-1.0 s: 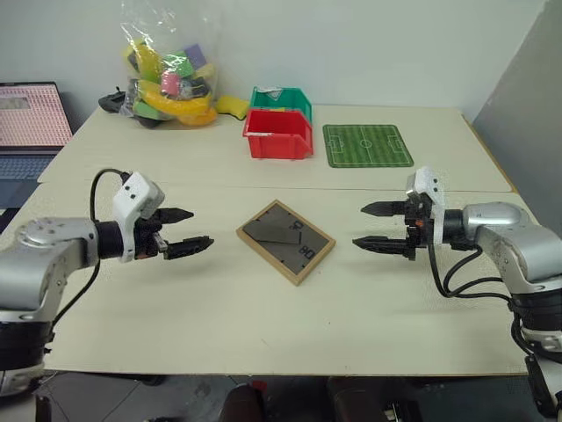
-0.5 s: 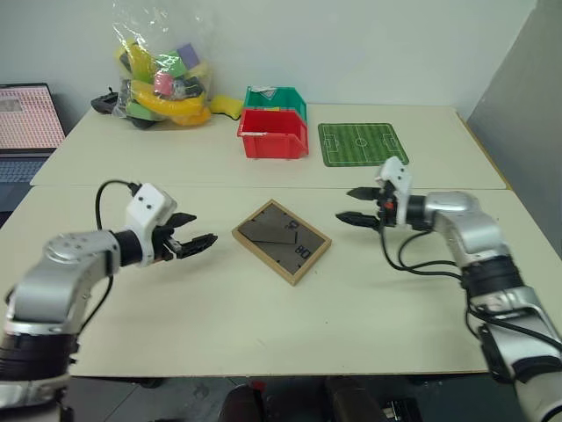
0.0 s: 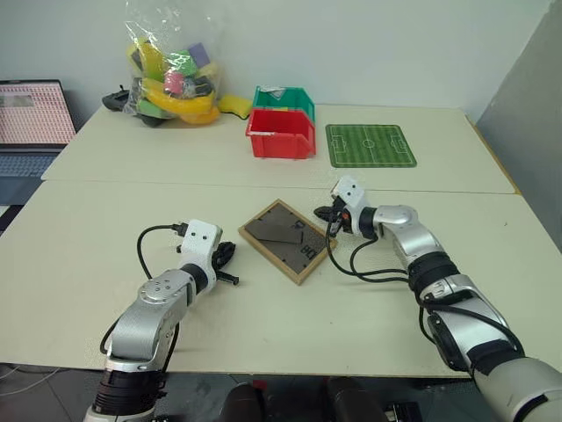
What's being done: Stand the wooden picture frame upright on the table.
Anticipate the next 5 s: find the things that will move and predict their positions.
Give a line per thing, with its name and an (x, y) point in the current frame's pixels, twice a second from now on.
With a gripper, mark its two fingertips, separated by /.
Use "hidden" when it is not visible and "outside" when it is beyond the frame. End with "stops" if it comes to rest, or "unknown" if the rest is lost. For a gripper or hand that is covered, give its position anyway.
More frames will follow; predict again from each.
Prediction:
wooden picture frame: (286, 242) (295, 252) (298, 266) (298, 267) (299, 268) (294, 270) (300, 265) (298, 208) (292, 207) (293, 219) (298, 224)
left gripper: (232, 244)/(235, 246) (257, 241)/(260, 244) (259, 253)/(261, 256) (256, 265)/(260, 266) (267, 285)/(272, 281) (284, 292)/(292, 286) (290, 288)/(293, 284) (287, 237)/(291, 235) (281, 237)/(284, 234) (280, 248)/(284, 245) (279, 248)/(283, 244)
right gripper: (314, 210)/(313, 213) (321, 235)/(320, 237) (336, 249)/(336, 251) (345, 248)/(344, 251) (333, 262)/(332, 265) (323, 263)/(322, 266) (336, 253)/(335, 255) (323, 180)/(315, 191) (292, 179)/(276, 203) (321, 200)/(313, 229) (355, 184)/(347, 220)

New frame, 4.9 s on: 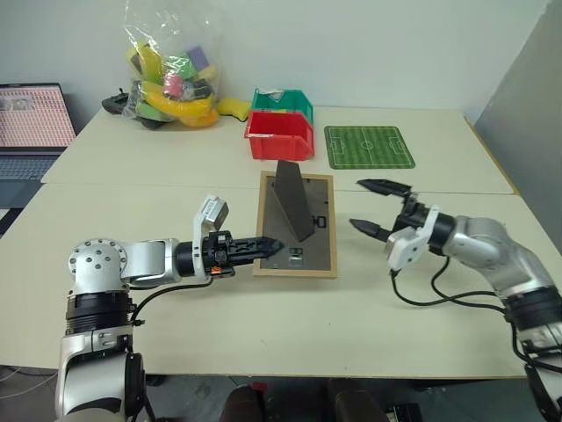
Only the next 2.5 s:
wooden picture frame: (296, 223) (307, 226) (318, 228) (317, 216) (303, 221) (295, 223)
left gripper: (281, 249)/(284, 245) (272, 244)/(277, 237) (263, 240)/(269, 228) (238, 248)/(246, 250) (232, 244)/(251, 260) (226, 234)/(251, 258)
right gripper: (357, 182)/(349, 220) (347, 191)/(341, 219) (337, 200)/(334, 218) (326, 206)/(322, 223) (318, 228)/(312, 249) (326, 244)/(317, 272)

